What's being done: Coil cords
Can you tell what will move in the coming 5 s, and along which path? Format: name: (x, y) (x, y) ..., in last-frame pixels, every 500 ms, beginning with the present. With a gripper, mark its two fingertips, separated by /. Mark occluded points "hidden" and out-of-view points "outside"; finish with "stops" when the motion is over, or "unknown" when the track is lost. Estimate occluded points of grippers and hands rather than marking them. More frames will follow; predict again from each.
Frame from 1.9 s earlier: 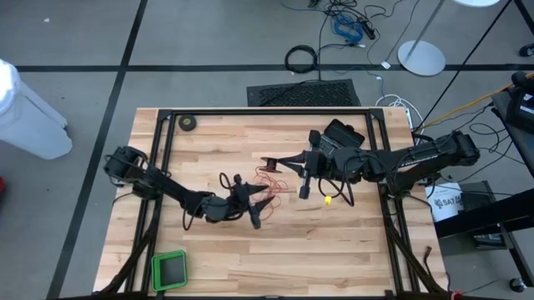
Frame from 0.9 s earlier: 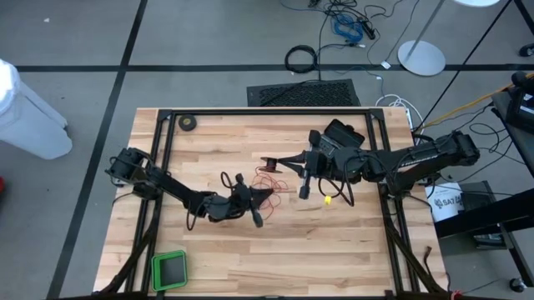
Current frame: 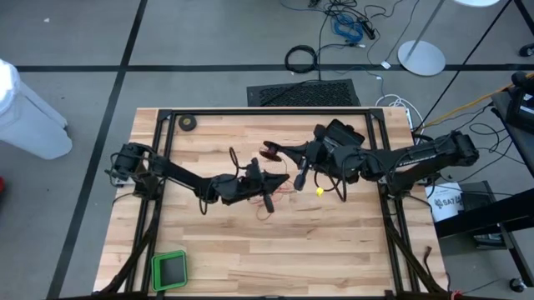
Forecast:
black wire spool: (271, 152) (273, 151) (275, 151) (278, 152) (278, 157) (278, 163) stops
robot's left gripper: (289, 176)/(289, 176) (295, 171)/(295, 171) (294, 183)/(294, 183) (275, 175)/(275, 175) (250, 160)/(250, 161) (244, 161)/(244, 161) (244, 166)/(244, 167) (245, 166)/(247, 170) (253, 162)/(255, 170) (269, 168)/(269, 175) (275, 167)/(276, 174)
robot's right gripper: (281, 148)/(281, 148) (282, 147)/(282, 147) (285, 148)/(285, 148) (286, 149)/(286, 149) (282, 155)/(282, 155) (285, 159)/(285, 159) stops

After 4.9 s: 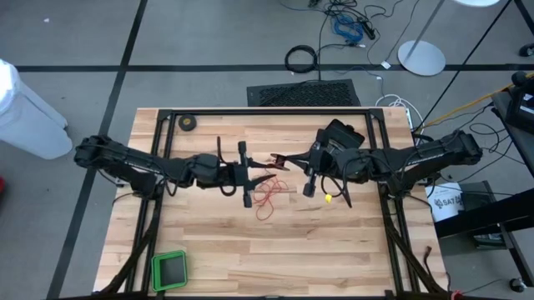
black wire spool: (280, 162) (279, 164) (280, 164) (280, 164) (278, 163) (271, 162) (266, 165) (264, 170) (264, 171) (266, 168) (270, 161)
robot's left gripper: (276, 166)/(276, 174) (269, 164)/(270, 171) (272, 163)/(273, 171) (274, 165)/(274, 173) (274, 166)/(274, 167) (266, 167)/(266, 167) (259, 171)/(259, 171) (258, 174)/(258, 174) (258, 175)/(258, 175) (258, 171)/(257, 177) (248, 170)/(249, 178)
robot's right gripper: (286, 159)/(286, 159) (287, 159)/(287, 159) (286, 159)/(286, 159) (286, 159)/(286, 159) (286, 159)/(286, 159) (288, 168)/(289, 163) (276, 168)/(277, 163) (273, 169)/(274, 164) (270, 169)/(270, 167) (271, 165)/(271, 165) (279, 155)/(279, 155)

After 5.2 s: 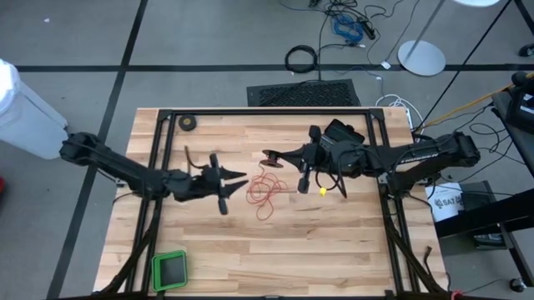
robot's left gripper: (247, 173)/(248, 180) (251, 178)/(252, 185) (253, 174)/(255, 180) (254, 172)/(255, 179) (253, 165)/(255, 171) (252, 163)/(252, 163) (255, 167)/(255, 167) (275, 182)/(275, 182) (281, 177)/(281, 177) (273, 176)/(273, 176) (247, 155)/(247, 155)

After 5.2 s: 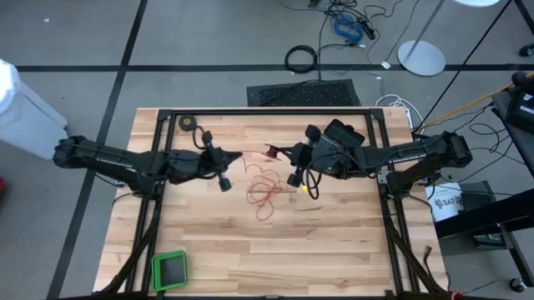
robot's left gripper: (242, 153)/(242, 153) (247, 161)/(247, 161) (247, 165)/(249, 172) (249, 176)/(251, 182) (252, 174)/(256, 179) (253, 176)/(257, 181) (249, 178)/(253, 184) (243, 179)/(245, 185) (250, 176)/(252, 182) (253, 174)/(255, 180) (255, 175)/(257, 181)

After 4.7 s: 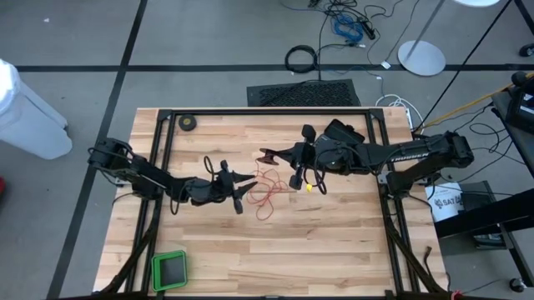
black wire spool: (269, 157) (268, 157) (268, 158) (264, 156) (261, 149) (265, 149) (268, 155) (269, 165) (270, 167) (272, 165) (275, 163)
robot's left gripper: (255, 176)/(257, 182) (254, 173)/(257, 179) (253, 168)/(254, 170) (256, 166)/(256, 166) (277, 168)/(277, 168) (282, 173)/(282, 173) (265, 171)/(265, 171) (256, 171)/(256, 171) (255, 177)/(255, 177) (251, 182)/(253, 187) (253, 184)/(255, 188)
robot's right gripper: (276, 154)/(276, 154) (276, 153)/(276, 153) (275, 155)/(275, 155) (272, 153)/(272, 153) (268, 145)/(268, 145) (274, 146)/(274, 146) (276, 153)/(276, 153) (274, 164)/(274, 164) (277, 166)/(277, 166) (277, 161)/(277, 161) (281, 158)/(281, 158)

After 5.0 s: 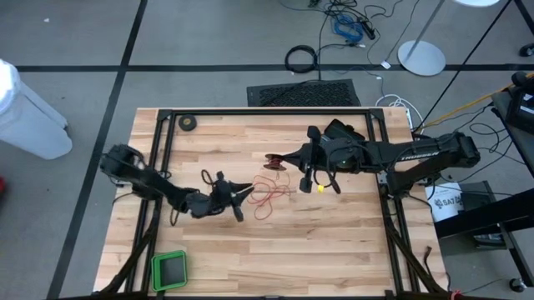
black wire spool: (275, 163) (275, 163) (275, 163) (275, 163) (275, 163) (275, 163) (275, 163) (273, 153) (274, 150) stops
robot's left gripper: (253, 184)/(255, 188) (272, 180)/(274, 184) (275, 181)/(276, 186) (273, 177)/(277, 188) (277, 177)/(280, 187) (279, 181)/(283, 190) (277, 179)/(281, 187) (278, 167)/(278, 167) (289, 167)/(289, 167) (300, 173)/(300, 173) (290, 169)/(290, 169)
robot's right gripper: (281, 158)/(281, 158) (282, 157)/(282, 157) (282, 159)/(282, 159) (282, 159)/(282, 159) (281, 158)/(281, 158) (281, 158)/(281, 158) (281, 158)/(281, 158) (281, 149)/(281, 149) (283, 141)/(283, 141) (285, 141)/(285, 141) (286, 146)/(286, 146)

